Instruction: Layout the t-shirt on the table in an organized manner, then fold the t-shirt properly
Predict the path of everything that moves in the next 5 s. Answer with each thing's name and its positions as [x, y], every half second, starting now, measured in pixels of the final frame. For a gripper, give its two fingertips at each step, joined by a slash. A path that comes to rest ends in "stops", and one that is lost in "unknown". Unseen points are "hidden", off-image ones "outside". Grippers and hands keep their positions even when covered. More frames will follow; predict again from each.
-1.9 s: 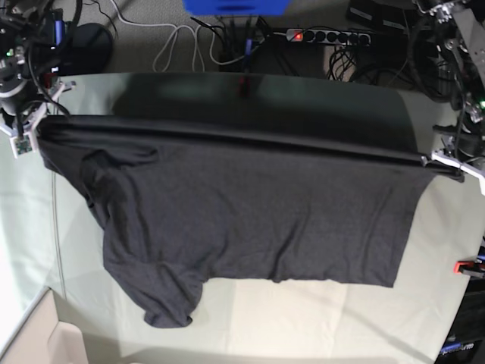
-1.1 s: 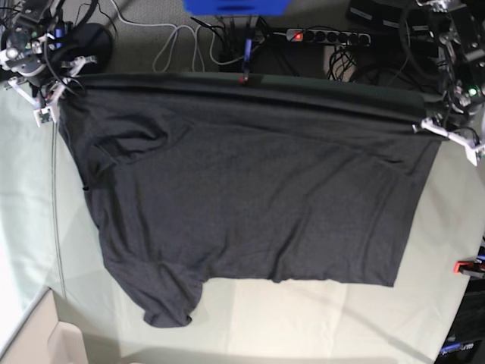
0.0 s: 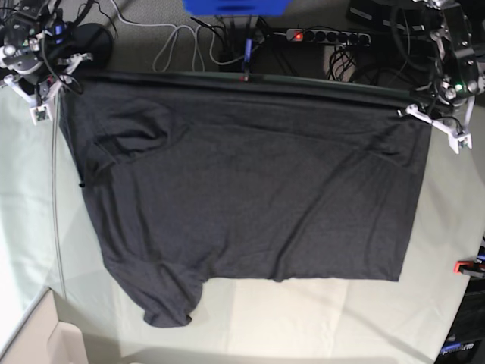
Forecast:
robot's left gripper: [430, 113]/[428, 114] [454, 115]/[433, 125] [471, 228]/[452, 244] [424, 248]/[402, 253] [412, 234]/[390, 238] [412, 228]/[390, 231] [399, 229]/[399, 229] [404, 238]/[388, 241] [423, 220]/[395, 229] [414, 220]/[386, 229] [409, 220]/[390, 226]
robot's right gripper: [64, 87]/[51, 90] [57, 105]/[43, 108] [49, 160]/[35, 163] [59, 177]/[45, 180] [61, 182]/[43, 185] [64, 184]/[46, 188] [67, 188]/[49, 192] [67, 187]/[49, 191] [67, 187]/[50, 191] [68, 187]/[50, 191] [67, 196]/[49, 200]

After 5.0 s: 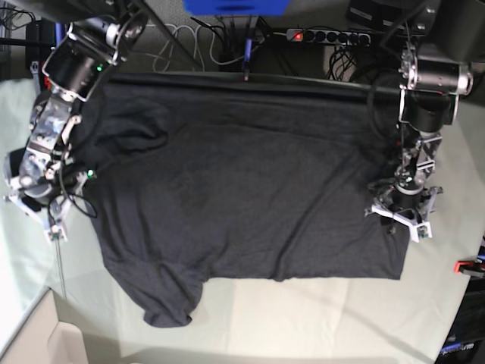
dark grey t-shirt: [238, 184] [238, 184] [238, 184] [238, 184] [238, 184] [236, 181] [235, 177] [233, 174] [230, 167] [229, 159] [231, 152]
robot's left gripper: [409, 220]/[390, 226] [401, 223]/[399, 223] [401, 222]/[399, 223] [401, 222]/[399, 223] [401, 223]/[399, 223] [401, 227]/[399, 227] [395, 242]/[394, 243] [413, 233]/[412, 234] [411, 225]/[410, 225] [409, 210]/[408, 210] [425, 195]/[423, 196]
robot's right gripper: [67, 196]/[49, 200] [93, 218]/[76, 222] [123, 234]/[100, 240] [109, 235]/[86, 235] [110, 224]/[94, 224] [99, 225]/[98, 225] [80, 215]/[79, 215] [70, 212]/[69, 211] [60, 196]/[59, 196] [61, 159]/[59, 159] [69, 138]/[68, 138]

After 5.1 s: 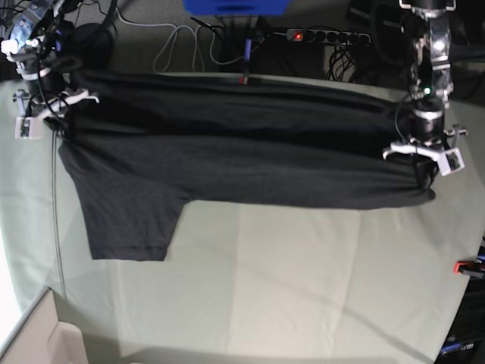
dark grey t-shirt: [231, 151] [233, 141] [233, 137] [233, 136] [233, 133] [232, 131] stops
robot's left gripper: [423, 185]/[422, 186] [433, 165]/[432, 165] [436, 150]/[434, 150] [435, 146]/[434, 147] [436, 143]/[434, 143] [434, 134]/[433, 135] [431, 119]/[429, 119] [436, 118]/[423, 122] stops
robot's right gripper: [69, 135]/[68, 135] [72, 117]/[71, 117] [71, 110]/[70, 109] [71, 109]/[69, 109] [72, 100]/[71, 100] [73, 97]/[71, 97] [78, 90]/[77, 90] [74, 90]/[54, 89] [52, 145]/[32, 142] [96, 203]/[77, 202] [114, 216]/[96, 215]

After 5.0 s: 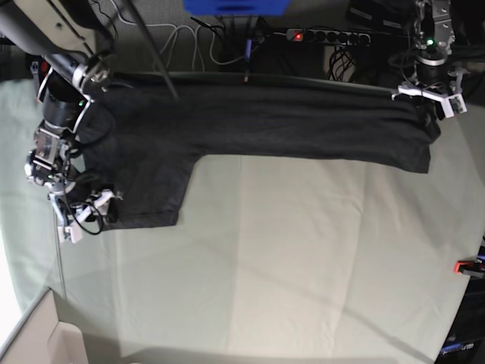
dark grey t-shirt: [232, 129] [232, 129] [233, 127] [243, 121] [247, 119] stops
robot's left gripper: [437, 117]/[423, 121] [437, 119]/[423, 123] [436, 117]/[421, 121] [436, 117]/[422, 121] [436, 117]/[421, 121] [436, 117]/[421, 121] [436, 118]/[422, 123] [436, 118]/[421, 122] [442, 117]/[418, 125] [448, 132]/[419, 141] [443, 125]/[415, 135]
robot's right gripper: [114, 216]/[96, 215] [113, 215]/[112, 215] [75, 207]/[74, 208] [71, 144]/[70, 144] [84, 106]/[83, 106] [79, 89]/[77, 89] [62, 80]/[43, 75] [70, 111]/[49, 109] [118, 97]/[98, 96] stops

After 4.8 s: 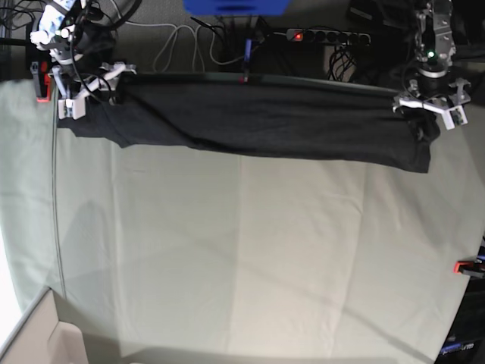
dark grey t-shirt: [249, 118] [249, 118] [249, 118] [226, 118] [210, 117] [199, 116] [195, 115] stops
robot's left gripper: [444, 126]/[416, 136] [436, 127]/[410, 136] [419, 136]/[416, 137] [375, 150]/[372, 150] [289, 133]/[286, 132] [236, 128]/[233, 126] [220, 120]/[217, 117] [220, 127]/[204, 113] [212, 151]/[188, 133] [275, 155]/[251, 143] [341, 161]/[316, 157]
robot's right gripper: [119, 98]/[100, 97] [117, 99]/[97, 98] [115, 99]/[95, 98] [114, 99]/[95, 98] [114, 99]/[94, 98] [114, 98]/[94, 98] [114, 98]/[94, 98] [114, 98]/[94, 97] [114, 98]/[94, 97] [109, 102]/[89, 102] [79, 109]/[57, 103]

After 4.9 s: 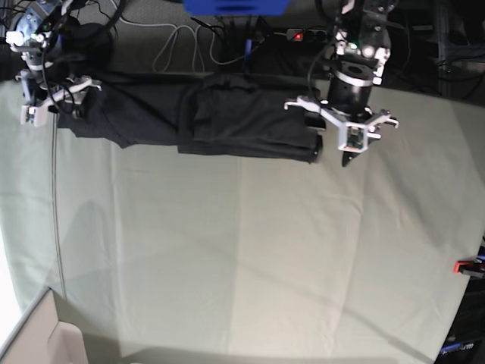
dark grey t-shirt: [193, 115] [193, 115] [196, 115] [201, 116] [200, 118] [203, 121] [228, 121] [247, 120] [254, 120] [256, 119] [260, 118]
robot's left gripper: [338, 161]/[313, 157] [347, 158]/[322, 154] [347, 158]/[322, 154] [359, 160]/[334, 158] [384, 159]/[360, 159] [385, 151]/[361, 150] [422, 130]/[400, 132] [435, 115]/[413, 118] stops
robot's right gripper: [82, 112]/[59, 106] [81, 104]/[60, 97] [88, 107]/[68, 100] [101, 104]/[97, 103] [90, 128]/[86, 127] [81, 143]/[77, 144] [175, 131]/[170, 132] [249, 129]/[244, 132] [282, 126]/[278, 130] [294, 134]/[291, 138] [323, 120]/[303, 143]

